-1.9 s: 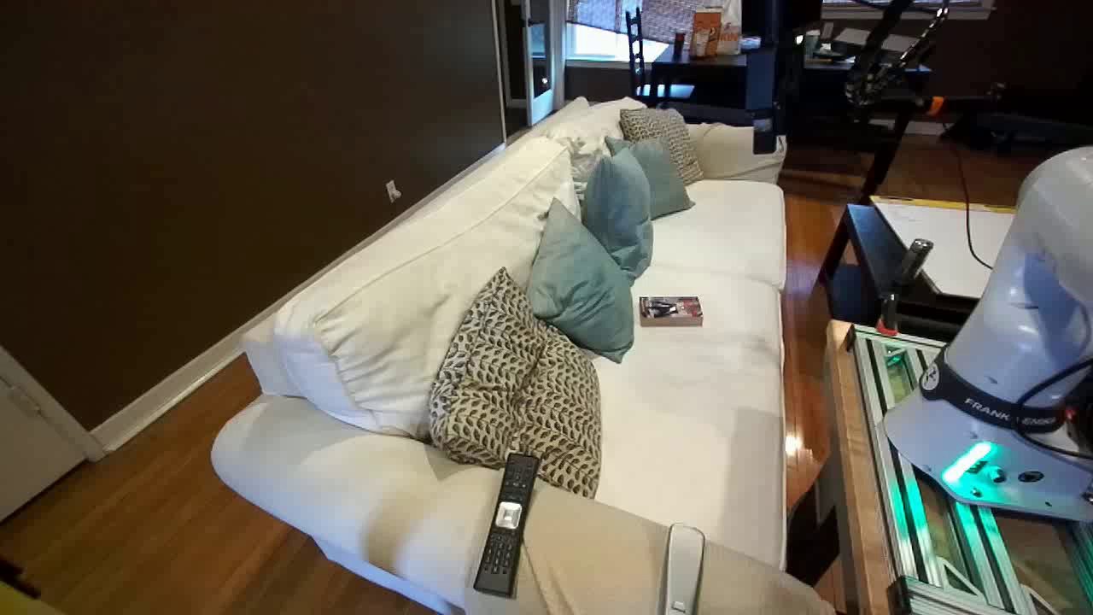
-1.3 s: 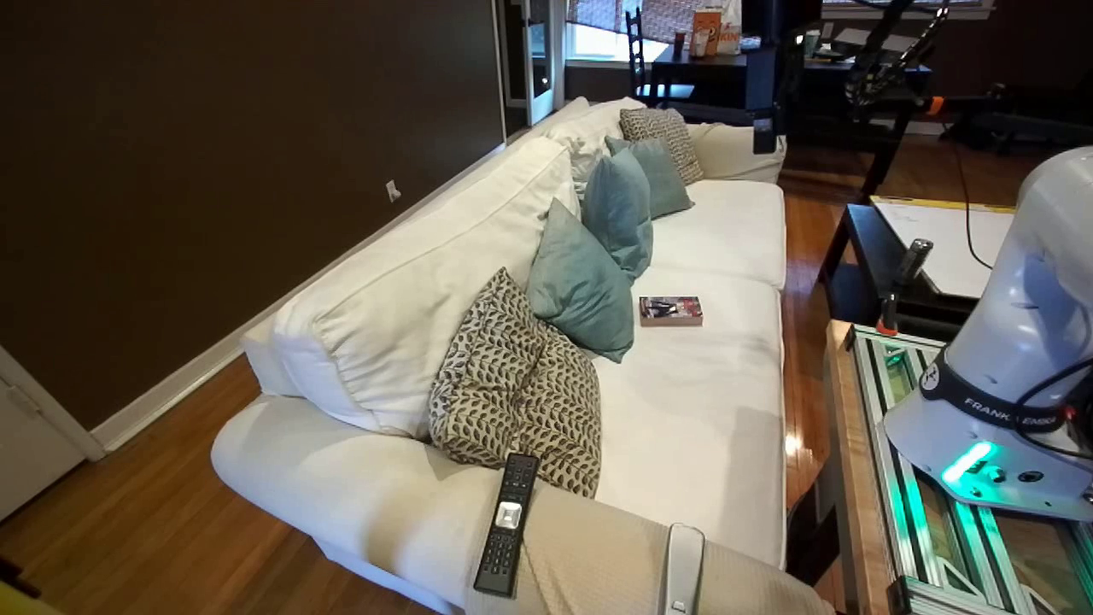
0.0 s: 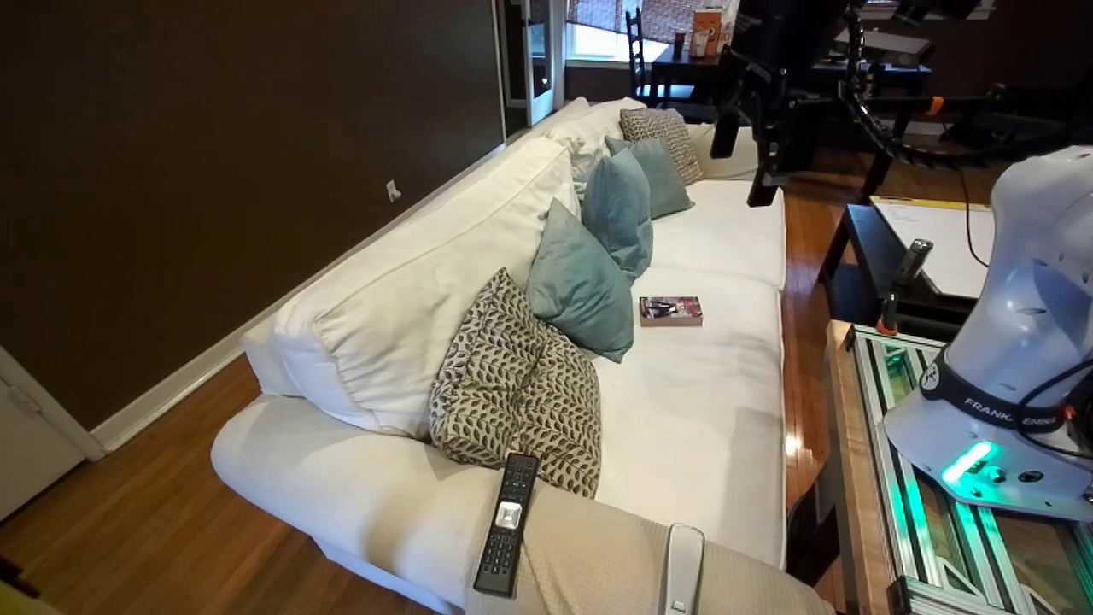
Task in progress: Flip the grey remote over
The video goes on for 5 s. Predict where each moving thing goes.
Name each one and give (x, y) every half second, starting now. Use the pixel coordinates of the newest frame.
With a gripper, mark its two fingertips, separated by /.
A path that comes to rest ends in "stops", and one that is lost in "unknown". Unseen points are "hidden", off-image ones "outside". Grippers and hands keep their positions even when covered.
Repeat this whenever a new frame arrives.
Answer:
gripper: (720, 157)/(755, 201) (721, 158)/(758, 202) (714, 174)/(764, 224) (688, 238)/(757, 299) (693, 281)/(770, 340) (693, 280)/(770, 338) (699, 300)/(779, 355) (704, 356)/(794, 410) (709, 418)/(807, 467) (708, 415)/(806, 465) (713, 442)/(810, 484)

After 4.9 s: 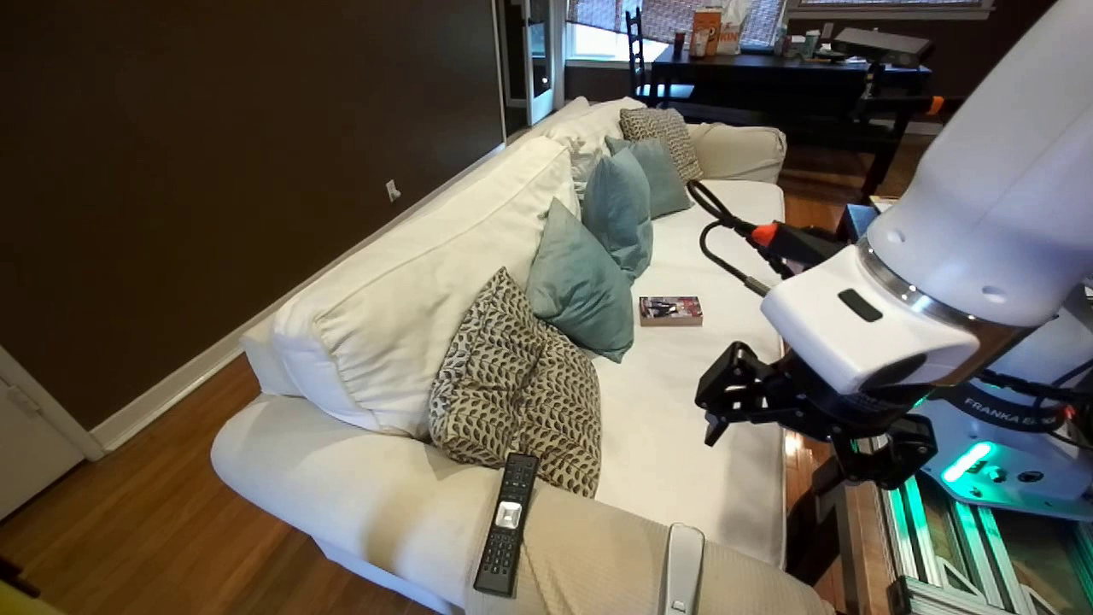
gripper: (711, 437)/(809, 480) (718, 460)/(815, 498) (718, 462)/(815, 499) (725, 480)/(820, 511) (731, 490)/(825, 519) (727, 487)/(819, 515) (687, 491)/(767, 518) (684, 508)/(757, 526) (677, 499)/(744, 515) (660, 516)/(727, 533) (648, 530)/(714, 547)

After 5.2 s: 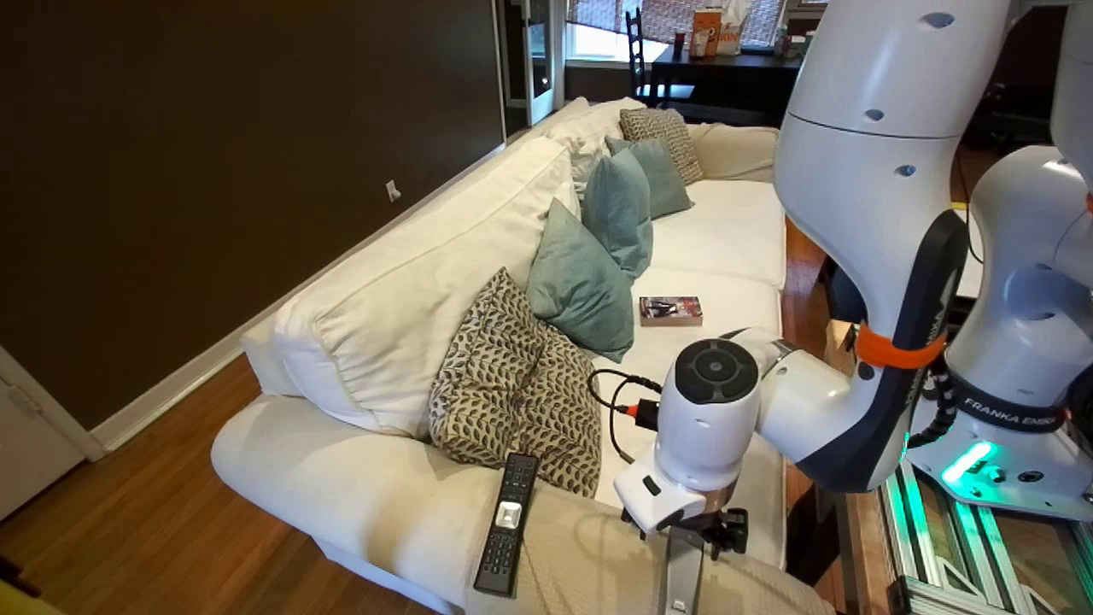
grey remote: (681, 577) (680, 576) (698, 547) (717, 516) (726, 493) (707, 489) (688, 491) hidden hidden hidden hidden
gripper: (646, 535)/(710, 551) (649, 544)/(699, 556) (658, 545)/(694, 553) (696, 492)/(733, 497) (705, 426)/(743, 429) (686, 428)/(723, 434) (672, 431)/(708, 440) (651, 435)/(686, 446) (632, 450)/(666, 461) (622, 456)/(656, 468) (617, 464)/(651, 476)

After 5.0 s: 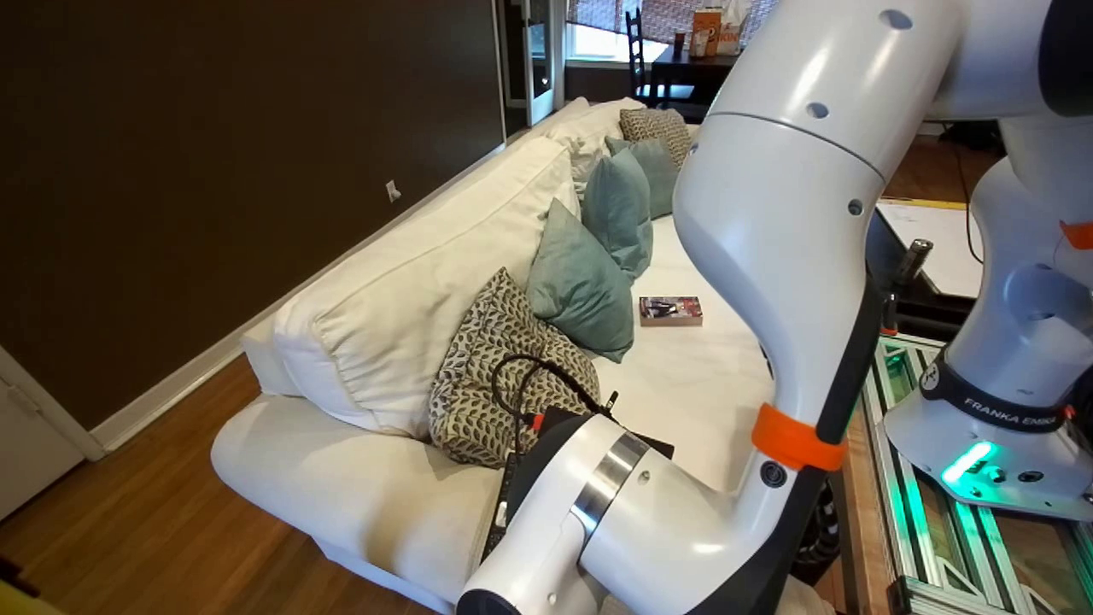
gripper: (617, 464)/(651, 476) (611, 473)/(646, 486) (604, 492)/(640, 505) (594, 522)/(632, 536) (595, 563)/(630, 575) (582, 559)/(632, 577) (572, 550)/(634, 572) (570, 539)/(634, 562) (583, 503)/(650, 532) (604, 479)/(671, 524) (628, 446)/(694, 500)

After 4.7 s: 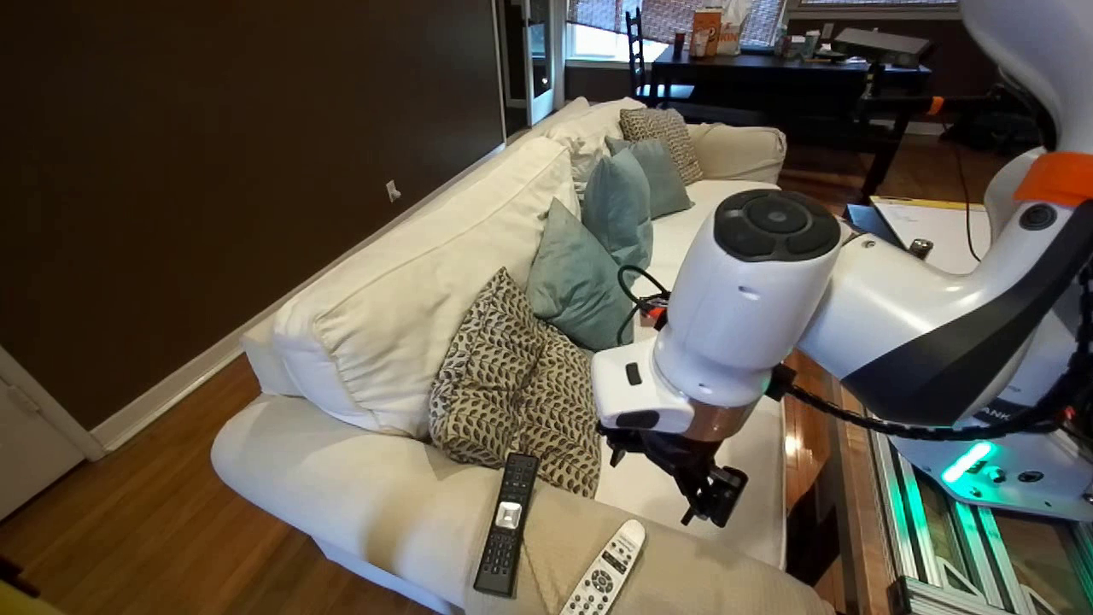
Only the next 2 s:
gripper: (617, 463)/(683, 514) (633, 431)/(699, 487) (639, 418)/(705, 477) stops

